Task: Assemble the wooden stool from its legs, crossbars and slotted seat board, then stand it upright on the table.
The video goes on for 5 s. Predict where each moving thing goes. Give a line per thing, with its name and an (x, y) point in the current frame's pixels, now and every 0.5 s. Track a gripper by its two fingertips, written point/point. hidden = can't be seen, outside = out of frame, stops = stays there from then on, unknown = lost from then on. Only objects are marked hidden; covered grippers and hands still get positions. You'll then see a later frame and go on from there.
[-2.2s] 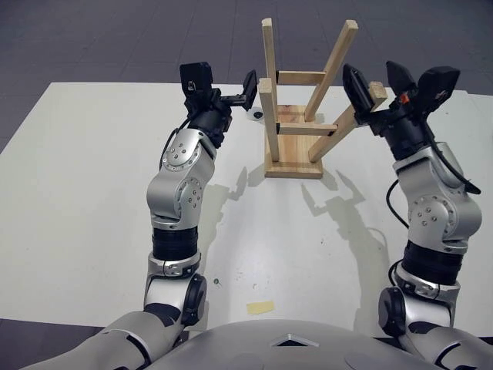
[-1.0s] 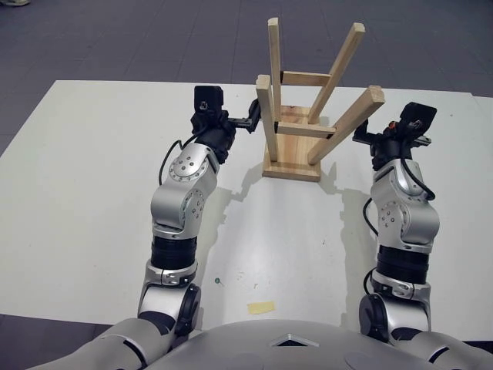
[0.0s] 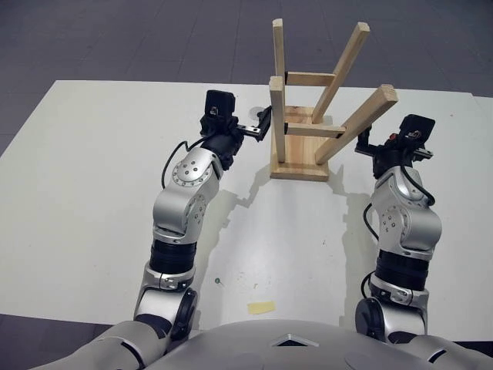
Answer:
wooden stool: (316, 113) (315, 113) (315, 111) (317, 109) (317, 109) (311, 107) (311, 107) (305, 106) (300, 113) (283, 132) (272, 153)
left gripper: (270, 106)/(215, 98) (194, 69)/(133, 80) (169, 58)/(107, 75) (172, 72)/(113, 86) (160, 84)/(106, 99) (192, 100)/(141, 106) (209, 98)/(156, 103) (210, 99)/(156, 103) (206, 99)/(153, 104) (198, 94)/(144, 103) (192, 95)/(137, 106)
right gripper: (367, 122)/(428, 126) outside (371, 10)/(431, 15) (367, 28)/(422, 37) (399, 39)/(458, 51) (387, 67)/(453, 76) (336, 59)/(375, 70) (324, 106)/(353, 113) (334, 106)/(354, 110) (326, 129)/(347, 124) (327, 146)/(346, 136)

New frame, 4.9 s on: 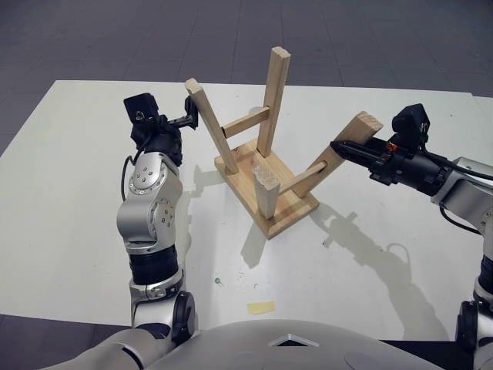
wooden stool: (272, 153) (272, 153) (272, 153) (271, 152) (272, 151) (276, 152) (282, 151) (283, 140) (286, 125) stops
left gripper: (190, 96)/(135, 107) (200, 91)/(148, 99) (210, 86)/(160, 91) (188, 51)/(129, 63) (181, 46)/(119, 60) (200, 86)/(138, 97) (220, 116)/(159, 123) (231, 118)/(173, 122) (239, 111)/(186, 113) (235, 114)/(182, 117) (199, 118)/(149, 129)
right gripper: (330, 144)/(350, 136) (313, 154)/(330, 135) (295, 163)/(310, 134) (351, 87)/(368, 80) (377, 56)/(403, 60) (358, 91)/(401, 91) (347, 119)/(404, 117) (346, 112)/(404, 111) (345, 113)/(401, 110) (343, 121)/(400, 118) (366, 135)/(422, 142)

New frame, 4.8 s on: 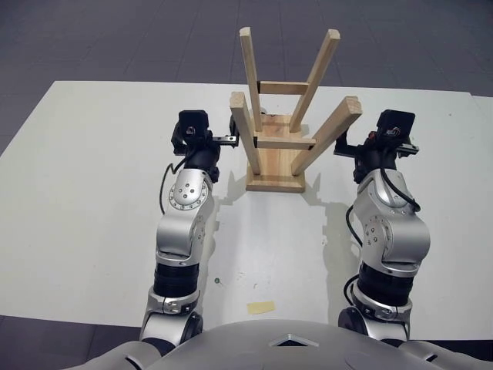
wooden stool: (286, 122) (287, 122) (284, 123) (288, 122) (288, 122) (288, 122) (290, 124) (295, 125) (300, 119) (303, 116) (302, 116)
left gripper: (233, 115)/(180, 119) (148, 122)/(101, 145) (235, 126)/(186, 124) (150, 115)/(106, 140) (148, 96)/(99, 125) (152, 97)/(102, 126) (153, 98)/(103, 127) (152, 98)/(103, 128) (142, 100)/(93, 131) (127, 99)/(78, 133) (126, 93)/(78, 130)
right gripper: (342, 125)/(400, 123) (403, 150)/(454, 172) (334, 132)/(387, 127) (383, 51)/(427, 70) (236, 107)/(276, 72) (228, 126)/(257, 108) (246, 138)/(263, 123) (288, 158)/(301, 137) (325, 114)/(344, 83) (295, 68)/(327, 36) (249, 104)/(293, 91)

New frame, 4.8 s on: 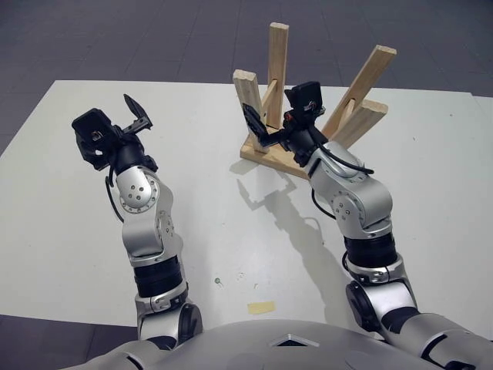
wooden stool: (303, 116) (301, 116) (298, 117) (308, 124) (325, 136) (319, 136) stops
left gripper: (124, 94)/(75, 131) (130, 92)/(81, 128) (129, 92)/(81, 128) (127, 92)/(79, 128) (124, 91)/(76, 128) (153, 83)/(101, 99) (251, 126)/(213, 82) (252, 147)/(220, 109) (254, 145)/(222, 109) (265, 139)/(234, 96) (271, 134)/(251, 103)
right gripper: (243, 103)/(286, 89) (258, 105)/(303, 93) (261, 134)/(303, 124) (270, 159)/(305, 146) (283, 178)/(312, 158) (283, 156)/(327, 124) (392, 87)/(431, 32) (401, 115)/(425, 69) (440, 108)/(449, 69) (405, 147)/(407, 116) (382, 161)/(393, 146)

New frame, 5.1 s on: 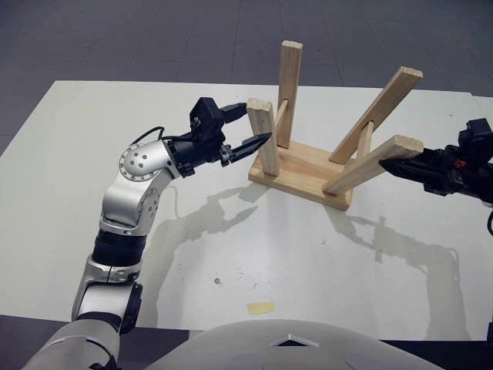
wooden stool: (321, 138) (317, 139) (302, 152) (247, 134) (234, 125) (240, 124) (249, 126) (249, 126) (249, 126) (251, 129) (256, 137)
left gripper: (272, 133)/(254, 105) (263, 126)/(252, 109) (257, 90)/(246, 81) (208, 43)/(203, 39) (254, 90)/(249, 87) (271, 63)/(239, 53) (181, 16)/(106, 7) (95, 0)/(7, 0) (108, 0)/(28, 4) (154, 48)/(96, 46) (200, 127)/(171, 106)
right gripper: (379, 162)/(393, 150) (371, 164)/(386, 150) (365, 135)/(384, 122) (302, 79)/(313, 76) (283, 87)/(296, 101) (291, 113)/(309, 116) (302, 142)/(322, 109) (278, 161)/(295, 125) (261, 176)/(272, 163) (277, 173)/(285, 164) (297, 177)/(303, 165)

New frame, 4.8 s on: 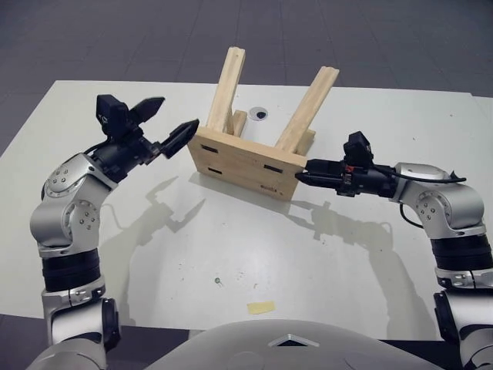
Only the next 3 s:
wooden stool: (257, 135) (256, 140) (256, 144) (252, 123) (239, 80) (253, 65) (258, 65)
left gripper: (199, 119)/(165, 98) (203, 138)/(179, 119) (206, 156)/(194, 140) (200, 101)/(189, 94) (175, 36)/(169, 33) (125, 4)/(103, 11) (112, 0)/(76, 2)
right gripper: (295, 176)/(301, 164) (300, 180)/(306, 167) (305, 183)/(311, 170) (312, 130)/(321, 125) (306, 57)/(311, 68) (306, 37)/(307, 53) (295, 42)/(300, 71)

